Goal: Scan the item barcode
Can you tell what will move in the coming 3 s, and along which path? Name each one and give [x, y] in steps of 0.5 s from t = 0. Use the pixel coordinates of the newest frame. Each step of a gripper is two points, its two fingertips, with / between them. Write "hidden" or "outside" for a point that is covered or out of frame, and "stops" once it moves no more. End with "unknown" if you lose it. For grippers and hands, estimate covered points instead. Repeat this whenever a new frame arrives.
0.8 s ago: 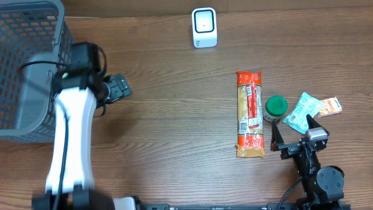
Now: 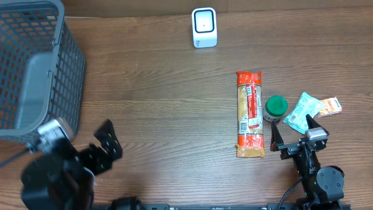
robot's left gripper: [76, 143]/[110, 125] [86, 127]/[119, 122] [100, 113]/[132, 115] [118, 121]/[146, 119] [119, 124]/[149, 124] stops

